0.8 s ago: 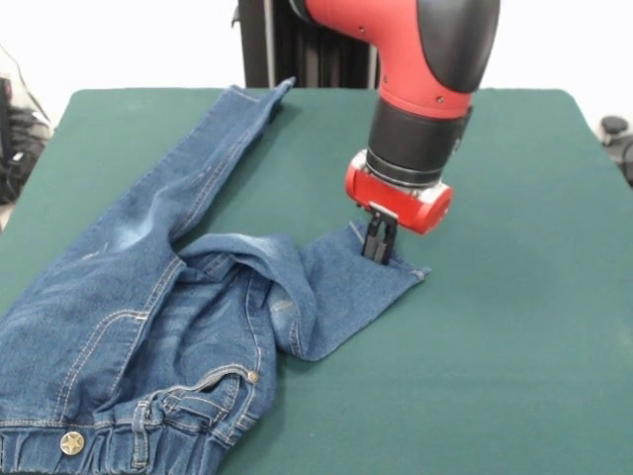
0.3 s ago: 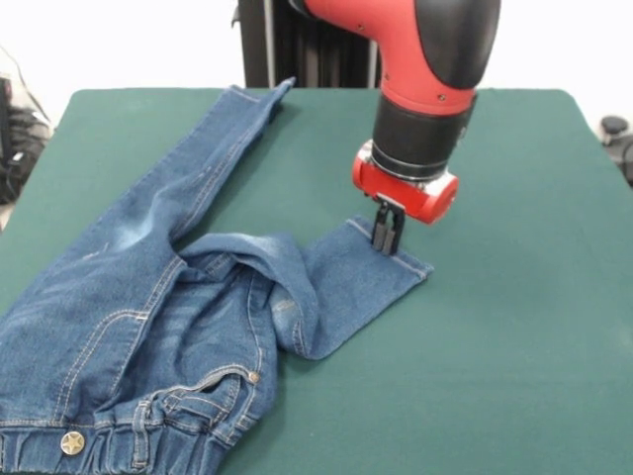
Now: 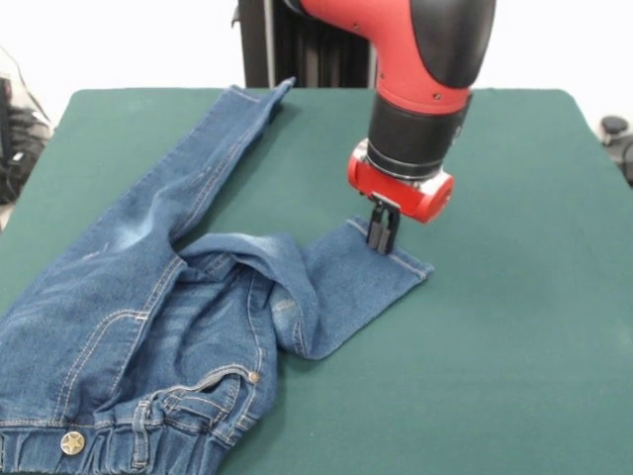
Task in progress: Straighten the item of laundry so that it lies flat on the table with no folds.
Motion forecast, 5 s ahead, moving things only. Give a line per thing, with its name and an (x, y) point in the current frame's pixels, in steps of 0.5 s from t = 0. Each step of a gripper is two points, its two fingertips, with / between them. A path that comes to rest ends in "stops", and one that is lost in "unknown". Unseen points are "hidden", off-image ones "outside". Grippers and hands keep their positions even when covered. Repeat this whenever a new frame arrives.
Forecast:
red gripper with black fingers: (373, 248)/(384, 253) (370, 252)/(381, 258) (353, 257)/(383, 270) (339, 260)/(385, 280) (337, 256)/(383, 275) (324, 233)/(373, 255) (318, 233)/(368, 255) (335, 238)/(386, 259) (367, 242)/(419, 262) (370, 250)/(419, 271) (346, 260)/(391, 281)

